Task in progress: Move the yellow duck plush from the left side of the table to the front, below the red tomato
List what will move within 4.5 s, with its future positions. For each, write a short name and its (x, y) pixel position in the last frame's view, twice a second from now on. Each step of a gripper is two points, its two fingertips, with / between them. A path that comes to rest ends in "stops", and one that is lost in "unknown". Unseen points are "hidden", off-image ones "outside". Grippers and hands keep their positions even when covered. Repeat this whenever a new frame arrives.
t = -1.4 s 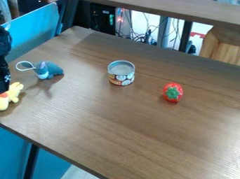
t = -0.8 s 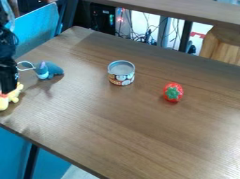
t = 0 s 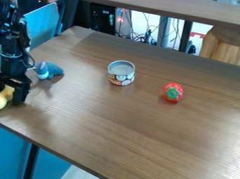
yellow duck plush: (5, 96) (37, 93) (70, 89) (99, 102) (126, 124) (138, 135) (141, 138) (146, 144) (148, 146) (148, 146)
black robot gripper: (18, 103)/(1, 91) (48, 98)/(33, 88) (77, 93)/(65, 86) (105, 105)/(94, 98) (133, 128)/(122, 120) (149, 140)/(134, 127) (158, 145)/(139, 129) (168, 145)/(146, 133) (138, 88)/(116, 79) (106, 31)/(85, 25)

